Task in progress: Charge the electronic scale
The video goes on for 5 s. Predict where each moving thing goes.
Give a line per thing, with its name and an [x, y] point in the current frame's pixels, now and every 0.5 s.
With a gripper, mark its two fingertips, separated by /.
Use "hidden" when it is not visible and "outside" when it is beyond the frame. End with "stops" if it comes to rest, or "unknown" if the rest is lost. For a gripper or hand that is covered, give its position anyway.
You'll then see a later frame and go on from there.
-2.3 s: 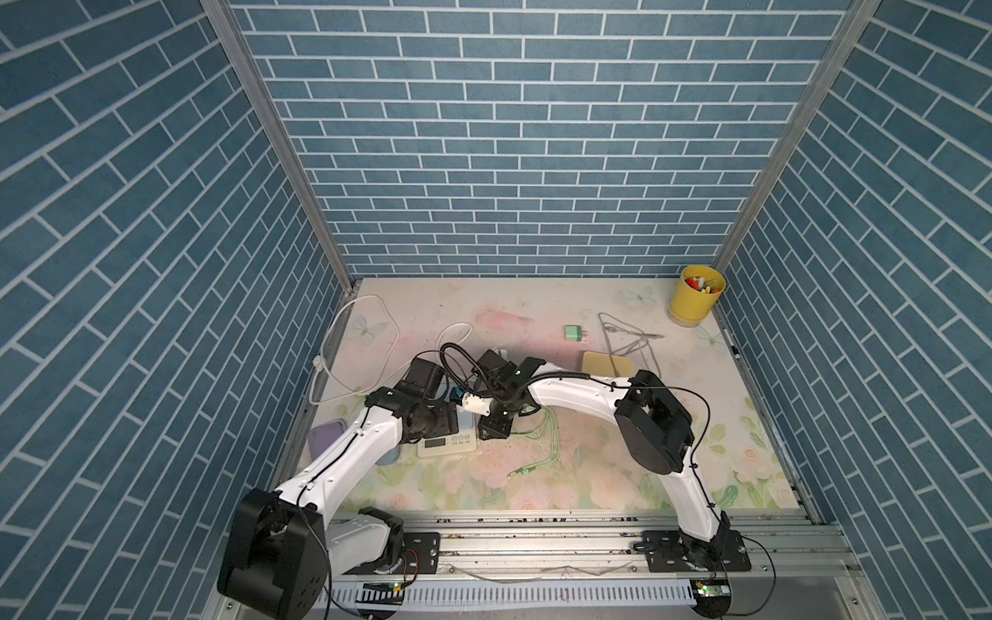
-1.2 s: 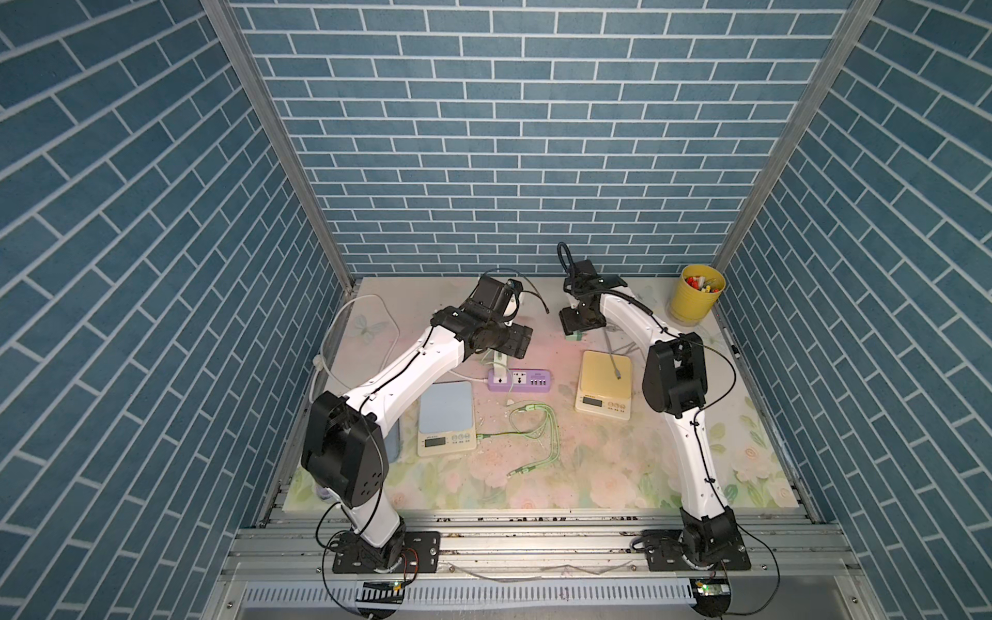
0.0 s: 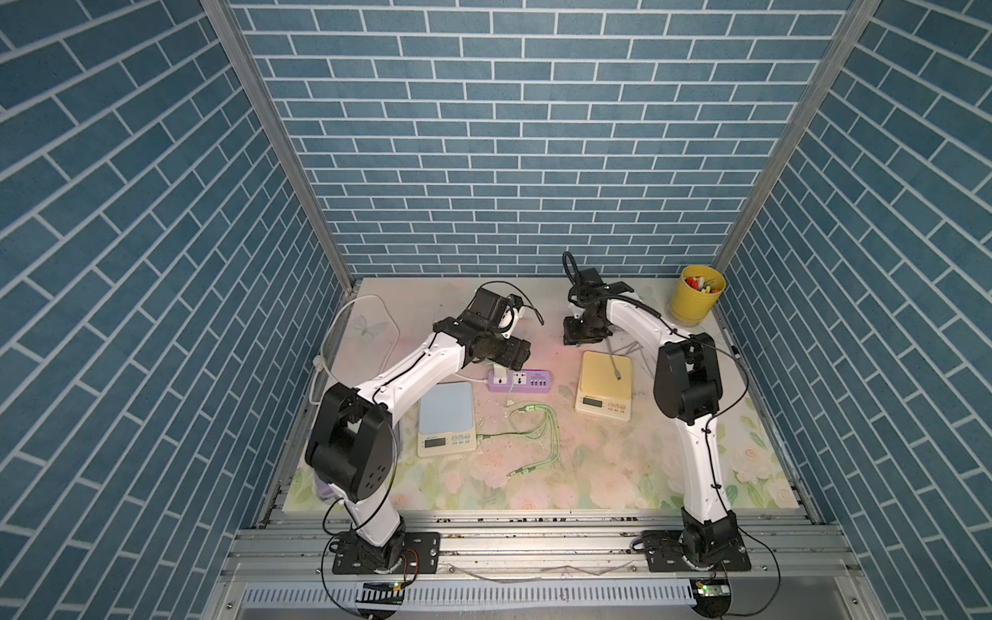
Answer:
robot's left gripper: [500, 343]/[528, 355] [520, 317]/[542, 341] [546, 320]/[563, 349] [559, 329]/[568, 345] [549, 332]/[560, 343] [520, 354]/[535, 360] [514, 366]/[530, 371] [513, 372]/[529, 375] [513, 371]/[529, 373] [510, 376]/[531, 380] [512, 356]/[535, 360]

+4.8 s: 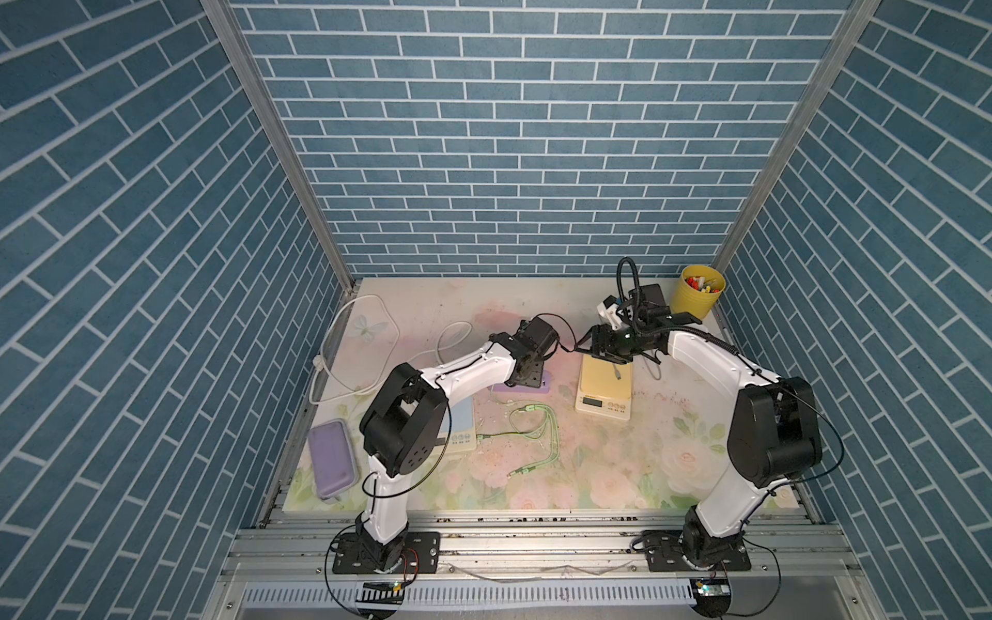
green charger plug: hidden hidden hidden hidden [521, 367] [521, 377] hidden hidden [532, 388] stops
purple power strip: [519, 380] [519, 380] [519, 380] [519, 380] [519, 380] [519, 389] [521, 395] [529, 401] stops
robot's left gripper: [508, 371]/[531, 375] [526, 348]/[538, 351] [518, 361]/[528, 364] [513, 380]/[522, 383] [498, 348]/[512, 351] [480, 358]/[493, 360] [479, 361]/[492, 362] [478, 363]/[491, 364] stops
robot's right gripper: [575, 348]/[591, 354] [571, 351]/[587, 357] [565, 357]/[581, 363] [542, 356]/[557, 361] [510, 353]/[525, 356] [511, 369]/[520, 369] [516, 387]/[528, 383] [523, 396]/[537, 389] [524, 390]/[540, 382] stops

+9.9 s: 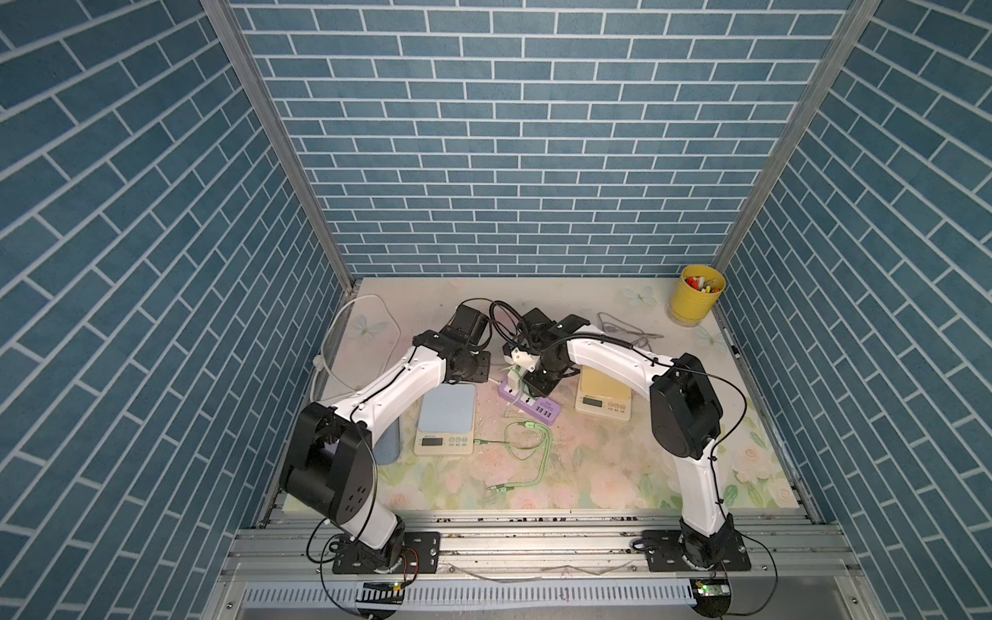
green charger plug: [532, 388] [532, 388] [532, 388] [532, 388] [532, 388] [524, 385] [515, 379] [523, 367] [534, 358] [543, 361] [543, 361]
purple power strip: [529, 401] [529, 401] [529, 401] [529, 401] [528, 401] [520, 401] [512, 396] [520, 383] [531, 372] [540, 374] [541, 374]
robot's left gripper: [468, 369]/[481, 370] [465, 370]/[478, 372] [472, 360]/[485, 363] [504, 361]/[516, 366] [500, 362]/[512, 366] [495, 361]/[507, 365] [485, 360]/[498, 363] [467, 356]/[481, 359] [464, 356]/[479, 358] [469, 350]/[483, 353] [492, 349]/[506, 353]
robot's right gripper: [533, 395]/[539, 388] [530, 386]/[542, 371] [538, 380]/[552, 368] [530, 382]/[541, 374] [530, 386]/[535, 381] [519, 387]/[524, 382] [511, 390]/[517, 384] [508, 384]/[514, 379] [535, 364]/[544, 356] [567, 360]/[583, 347] [632, 335]/[651, 332]

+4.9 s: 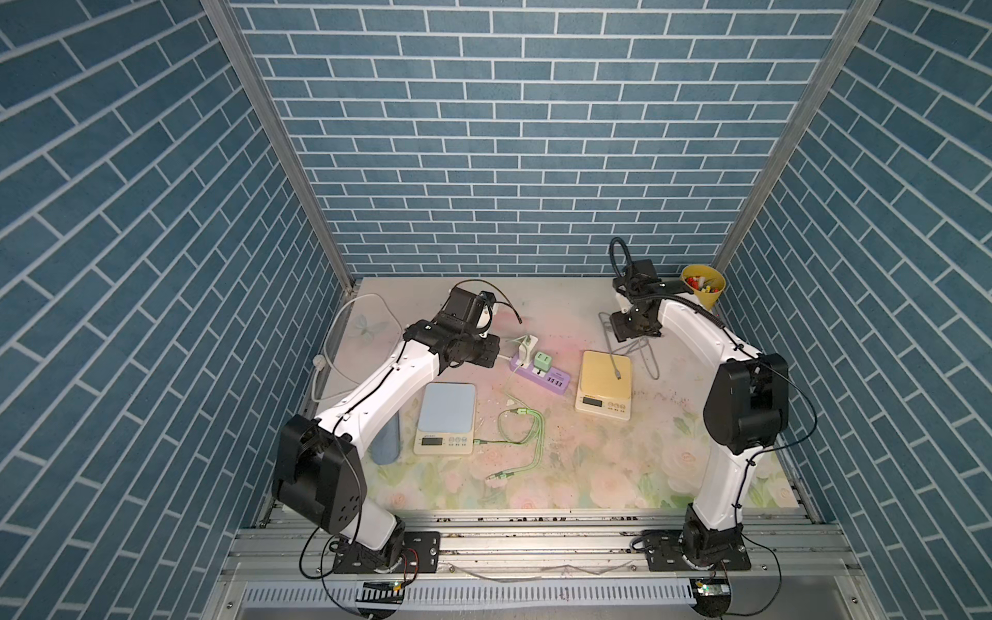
robot's left gripper: [484, 347]/[498, 351] [523, 342]/[535, 349] [524, 348]/[535, 355] [521, 356]/[532, 363] [519, 357]/[530, 364] [517, 344]/[531, 353] [536, 329]/[551, 341] [575, 323]/[588, 335] [590, 321]/[601, 330] stops
robot's right gripper: [617, 335]/[637, 329] [623, 335]/[637, 329] [652, 321]/[672, 321] [651, 326]/[669, 339] [652, 337]/[653, 337] [649, 297]/[650, 297] [639, 289]/[640, 290] [629, 289]/[630, 290] stops

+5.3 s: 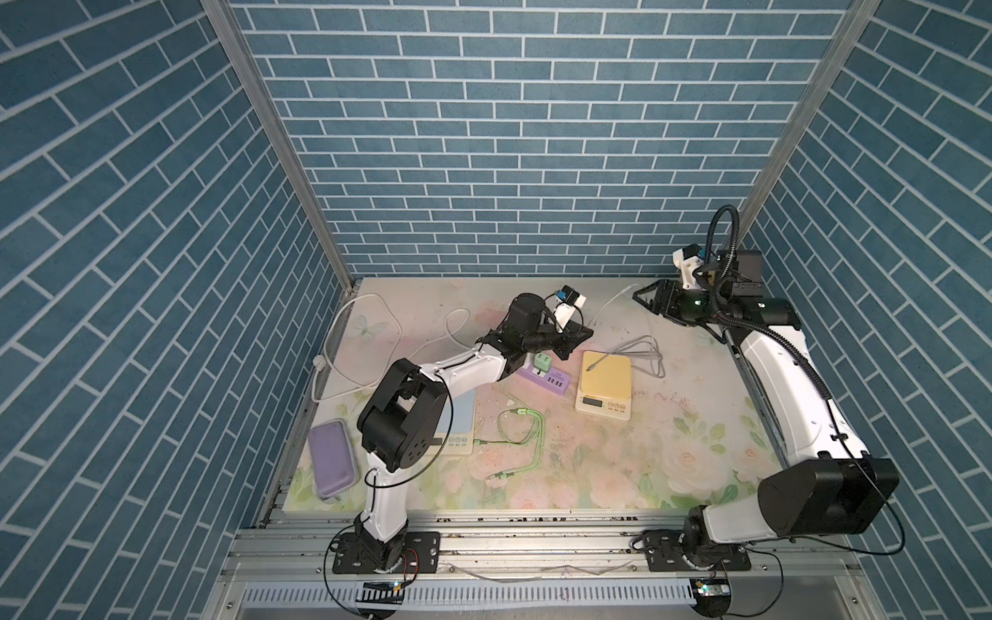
grey cable: [628, 343] [627, 344] [626, 347] [625, 349] [624, 351] [624, 351] [620, 352] [609, 353] stops
robot's left gripper: [590, 331]/[591, 332] [577, 339]/[579, 341] [581, 340]/[582, 341] [581, 341]/[582, 342] [579, 345]/[581, 346] [575, 341]/[581, 347] [512, 344]/[525, 350] [494, 360]/[508, 359] stops
robot's right gripper: [636, 296]/[651, 303] [631, 336]/[650, 342] [591, 340]/[606, 349] [582, 332]/[595, 342] [579, 330]/[585, 335] [577, 333]/[580, 336] [548, 330]/[551, 328] [534, 354]/[537, 350] stops

